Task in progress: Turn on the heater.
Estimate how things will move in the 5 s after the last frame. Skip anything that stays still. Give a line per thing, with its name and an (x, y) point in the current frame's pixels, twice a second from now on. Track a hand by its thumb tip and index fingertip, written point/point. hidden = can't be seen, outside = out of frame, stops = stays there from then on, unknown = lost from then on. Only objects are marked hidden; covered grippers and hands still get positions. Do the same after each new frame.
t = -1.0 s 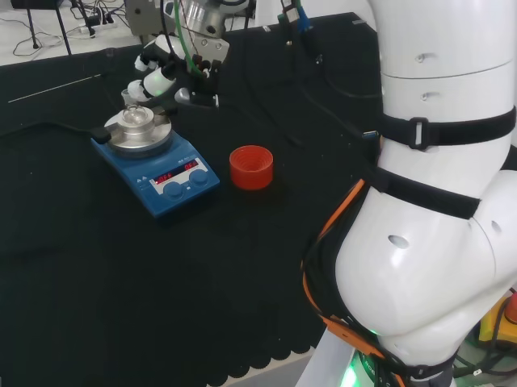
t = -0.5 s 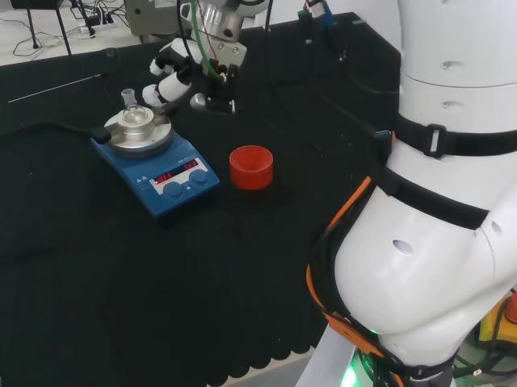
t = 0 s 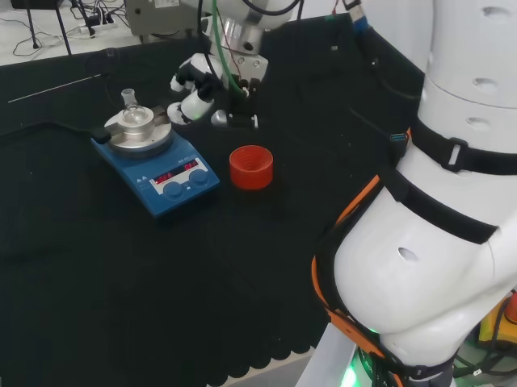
white five-fingered robot hand: (175, 114)/(176, 86) (191, 130)/(191, 102) (198, 145)/(194, 116) (200, 153)/(193, 124) (202, 160)/(191, 135) (208, 166)/(192, 146) (209, 172)/(189, 156) (203, 180)/(181, 167) (197, 185)/(175, 174) (194, 188)/(171, 178) (194, 192)/(171, 183)

